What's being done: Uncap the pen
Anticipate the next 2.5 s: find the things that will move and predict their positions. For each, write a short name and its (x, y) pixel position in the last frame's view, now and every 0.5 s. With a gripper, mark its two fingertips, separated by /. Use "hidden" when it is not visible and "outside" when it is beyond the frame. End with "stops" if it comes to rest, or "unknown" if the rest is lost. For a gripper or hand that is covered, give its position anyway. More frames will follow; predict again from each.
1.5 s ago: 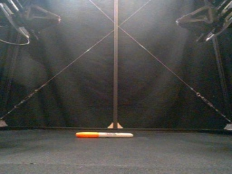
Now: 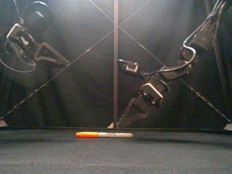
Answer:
marker with orange cap: (104, 135) (106, 135) (107, 129) (105, 115) (105, 110) (109, 107)
robot's left gripper: (62, 60)/(60, 57) (63, 64)/(60, 59) (77, 82)/(73, 75) (83, 94)/(80, 90) (81, 99)/(78, 95) (81, 98)/(79, 97)
robot's right gripper: (123, 117)/(123, 117) (123, 126)/(123, 125) (122, 111)/(122, 111) (123, 100)/(122, 101) (123, 100)/(122, 101) (126, 100)/(125, 101)

